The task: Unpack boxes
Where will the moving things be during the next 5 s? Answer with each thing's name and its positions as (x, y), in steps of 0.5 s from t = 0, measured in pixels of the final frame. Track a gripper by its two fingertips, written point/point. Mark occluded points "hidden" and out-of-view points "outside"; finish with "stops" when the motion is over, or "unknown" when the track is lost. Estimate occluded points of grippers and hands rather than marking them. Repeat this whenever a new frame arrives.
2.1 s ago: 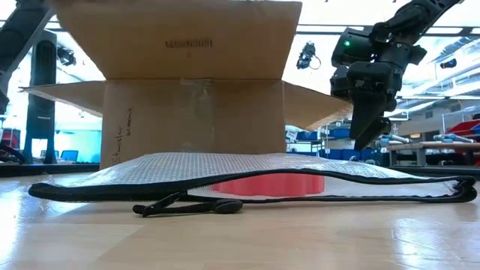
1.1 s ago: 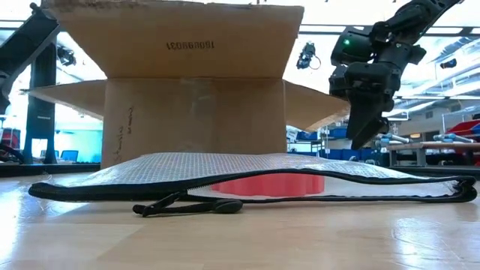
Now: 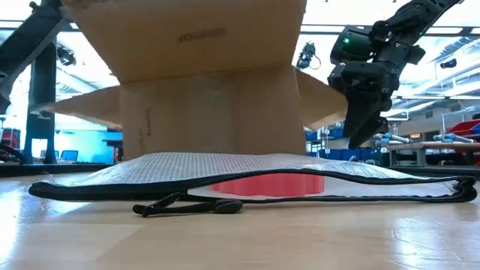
cardboard box: (201, 81) (196, 93) (194, 91) (186, 90) (180, 90) (179, 90) (182, 89) (182, 89) (175, 90) (182, 87) (194, 88)
left gripper: (187, 135)/(203, 135) (184, 143)/(199, 143) (181, 143)/(197, 143) (171, 143)/(186, 143) (162, 143)/(177, 143) (160, 143)/(175, 143) (164, 143)/(179, 143) (165, 143)/(180, 143) (155, 143)/(170, 143) (163, 138)/(178, 138) (181, 135)/(196, 135)

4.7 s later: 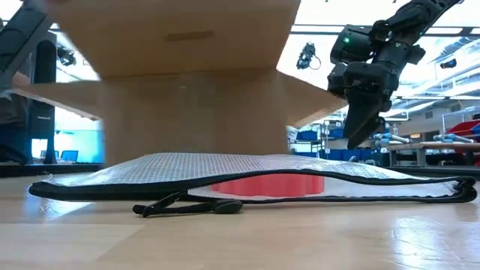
cardboard box: (188, 85) (198, 90) (186, 94) (184, 93) (181, 91) (186, 88) (188, 87) (191, 89) (195, 91) stops
left gripper: (171, 135)/(186, 135) (187, 135)/(203, 135) (180, 143)/(195, 143) (176, 143)/(190, 143) (166, 140)/(181, 140) (169, 131)/(184, 131) (167, 114)/(182, 114) outside outside outside outside
right gripper: (344, 137)/(349, 149) (344, 137)/(349, 148) (344, 136)/(349, 148) (342, 135)/(345, 147) (342, 135)/(343, 147) (344, 136)/(345, 148) (333, 109)/(335, 122) (308, 61)/(312, 73) outside outside outside

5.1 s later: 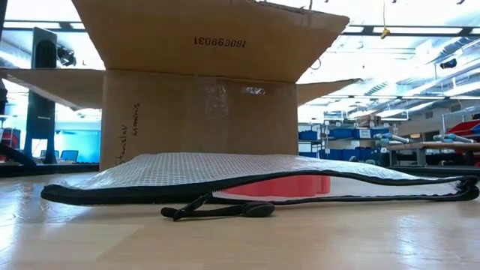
Dramamine tube with yellow label: hidden hidden hidden hidden (389, 172) (414, 179) (446, 189) (478, 198) (428, 191) (377, 184) (368, 184)
right gripper: outside outside outside outside (328, 184)/(345, 188) outside outside outside outside (379, 193)/(385, 189) outside

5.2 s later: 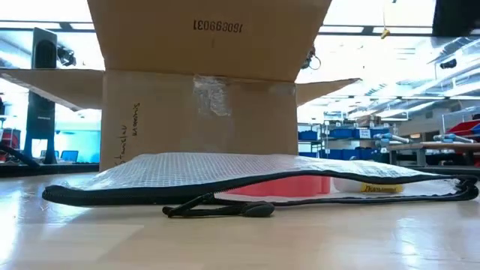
cardboard box: (195, 89) (195, 91) (195, 91) (195, 117) (199, 111) (206, 73) (212, 69) (208, 96) (210, 103) (217, 97) (224, 91)
mesh zipper pouch: (258, 181) (258, 181) (258, 181) (257, 181) (259, 185) (269, 191) (269, 191) (269, 191) (271, 191) (276, 191) (280, 192)
red plastic case: (275, 184) (275, 184) (275, 184) (275, 184) (281, 185) (305, 187) stops
Dramamine tube with yellow label: (369, 185) (369, 185) (369, 185) (369, 185) (382, 187) (433, 193) (433, 193) (433, 193) (434, 193) stops
left gripper: outside outside (150, 34)/(156, 34) (152, 86)/(158, 86) (159, 84)/(165, 83) (163, 9)/(169, 8) outside (156, 76)/(161, 76) (167, 86)/(172, 86) (185, 103)/(191, 103) (203, 121)/(210, 121)
right gripper: outside outside (290, 49)/(295, 49) (282, 89)/(287, 89) (275, 84)/(280, 85) (278, 25)/(283, 25) outside (280, 81)/(284, 82) (279, 86)/(284, 87) (279, 94)/(285, 96) (278, 102)/(285, 105)

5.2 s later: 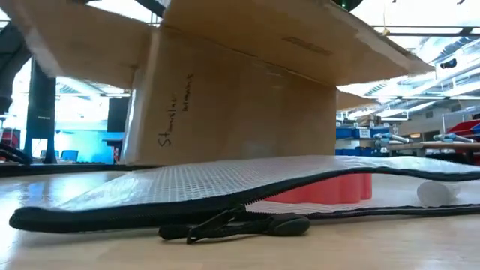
cardboard box: (227, 89) (219, 90) (211, 91) (203, 92) (207, 92) (211, 92) (212, 92) (209, 92) (208, 91) (216, 91) (216, 91)
mesh zipper pouch: (282, 192) (280, 185) (277, 178) (275, 172) (274, 173) (274, 174) (273, 177) (272, 182) stops
Dramamine tube with yellow label: (438, 194) (430, 193) (421, 192) (413, 191) (416, 191) (419, 192) stops
left gripper: (210, 127)/(217, 127) (205, 122)/(212, 122) (200, 118)/(208, 118) (195, 113)/(203, 113) (198, 114)/(205, 114) (201, 115)/(208, 115) (202, 117)/(209, 117) (200, 119)/(208, 119) (199, 117)/(207, 117) (203, 101)/(210, 101) (184, 49)/(191, 49)
right gripper: (277, 105)/(285, 109) (275, 105)/(283, 110) (272, 105)/(280, 111) (270, 105)/(277, 113) (272, 105)/(280, 113) (275, 105)/(282, 113) (275, 105)/(282, 113) (272, 105)/(280, 113) (271, 104)/(279, 111) (277, 97)/(285, 103) (294, 64)/(301, 67)

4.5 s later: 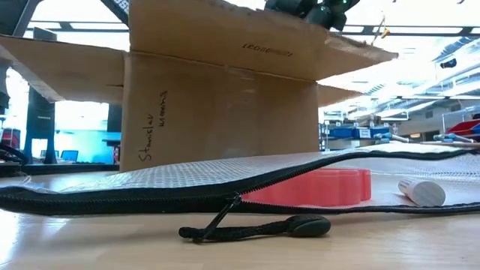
mesh zipper pouch: (271, 184) (271, 184) (271, 184) (271, 184) (271, 184) (271, 184) (275, 180) (281, 175) (287, 169) (286, 172) (285, 175)
Dramamine tube with yellow label: (421, 192) (421, 192) (421, 192) (421, 192) (421, 192) (421, 192) (418, 191) (413, 190) (408, 188) hidden hidden
left gripper: (203, 101)/(210, 101) (184, 49)/(191, 49) outside outside outside outside outside outside outside outside outside
right gripper: (277, 97)/(285, 103) (294, 64)/(301, 67) outside outside outside outside outside outside (470, 146)/(478, 144) (467, 159)/(478, 153) (463, 172)/(478, 163)

